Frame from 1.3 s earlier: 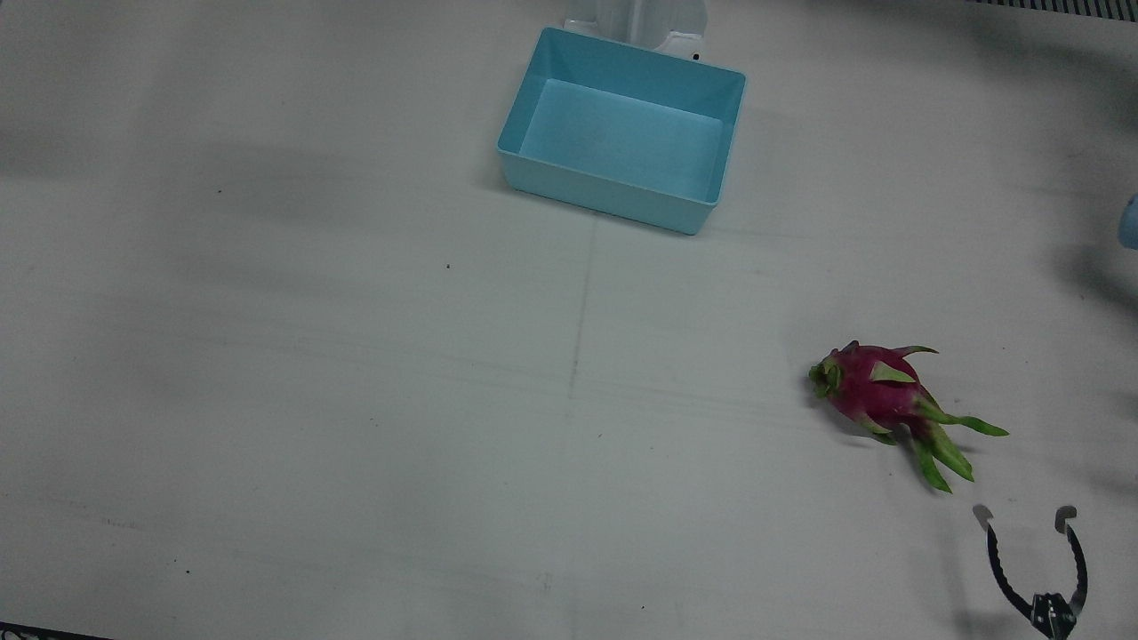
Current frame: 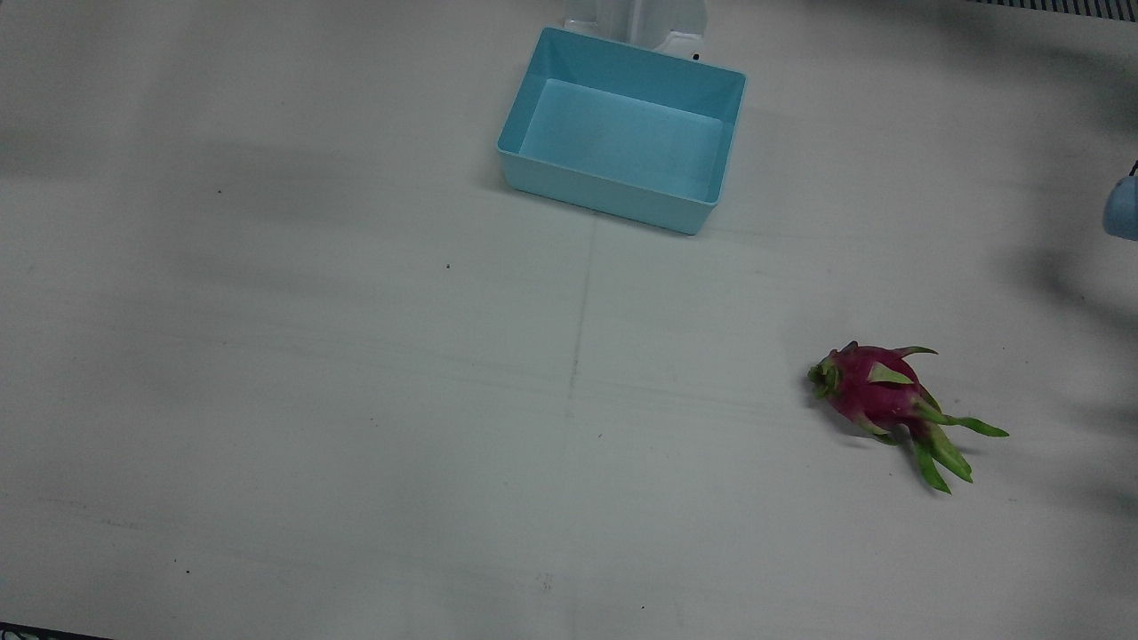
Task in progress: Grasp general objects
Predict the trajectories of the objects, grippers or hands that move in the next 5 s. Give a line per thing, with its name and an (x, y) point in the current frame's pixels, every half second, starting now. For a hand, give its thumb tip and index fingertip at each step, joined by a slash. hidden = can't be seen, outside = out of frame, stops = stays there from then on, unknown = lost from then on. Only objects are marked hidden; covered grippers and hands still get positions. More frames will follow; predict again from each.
pink dragon fruit: (887, 398) (887, 398) (887, 398) (887, 398) (887, 398) (887, 398) (887, 398) (886, 397) (881, 387) (873, 366) (864, 345)
white five-fingered robot hand: outside outside (1006, 336)/(1030, 489) (950, 331)/(935, 452) (931, 332)/(910, 446) (913, 334)/(889, 442) (894, 336)/(868, 438) (883, 337)/(865, 447) (873, 330)/(862, 442) (866, 314)/(858, 417) (860, 298)/(853, 393)

